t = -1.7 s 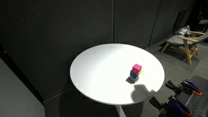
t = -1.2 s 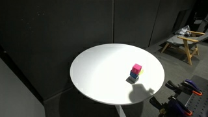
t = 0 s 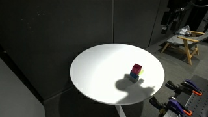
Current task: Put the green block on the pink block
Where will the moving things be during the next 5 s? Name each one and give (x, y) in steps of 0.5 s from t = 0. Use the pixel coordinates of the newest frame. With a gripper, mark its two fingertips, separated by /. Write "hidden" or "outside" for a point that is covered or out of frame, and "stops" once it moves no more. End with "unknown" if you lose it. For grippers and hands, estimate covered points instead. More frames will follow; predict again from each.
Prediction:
gripper: (173, 31)/(164, 34) (167, 36)/(158, 39) (161, 41)/(153, 45) (158, 44)/(150, 47) (158, 44)/(150, 48) (157, 44)/(149, 48) (154, 45)/(146, 48) (151, 47)/(143, 51) (148, 51)/(141, 54) (147, 55)/(139, 59) (146, 59)/(139, 62)

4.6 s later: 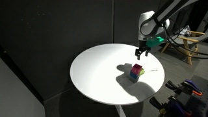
gripper: (146, 56)/(139, 59) (146, 60)/(139, 63) (146, 62)/(139, 66) (146, 63)/(139, 66) (146, 63)/(139, 66) (145, 63)/(138, 67) (144, 66)/(137, 69) (144, 67)/(137, 70) (144, 67)/(138, 71) (144, 68)/(139, 71) (143, 69)/(140, 71)

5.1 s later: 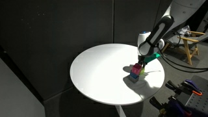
green block: (141, 71) (141, 69) (141, 68) (141, 64) (141, 61) (141, 59) (140, 57) (140, 55) (139, 56) (139, 56) (138, 59)
gripper: (143, 69)/(140, 71) (144, 68)/(140, 70) (144, 66)/(140, 68) (143, 63)/(139, 65) (144, 60)/(140, 62) (144, 57)/(140, 59) (144, 54)/(140, 57) (143, 53)/(140, 55) (144, 52)/(140, 54) (142, 54)/(139, 57) (142, 56)/(138, 59)

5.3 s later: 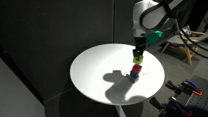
gripper: (141, 57)/(138, 60) (141, 59)/(138, 62) (141, 60)/(138, 63) (141, 60)/(138, 64) (142, 58)/(136, 64) (144, 58)/(138, 63) (144, 56)/(138, 61) (145, 53)/(139, 58) (149, 50)/(142, 55) (154, 49)/(146, 53) (158, 48)/(150, 52)

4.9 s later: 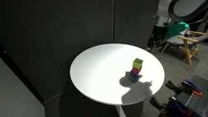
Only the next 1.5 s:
gripper: (157, 48)/(150, 52) (161, 46)/(153, 50) (165, 46)/(159, 51) (166, 46)/(159, 51)

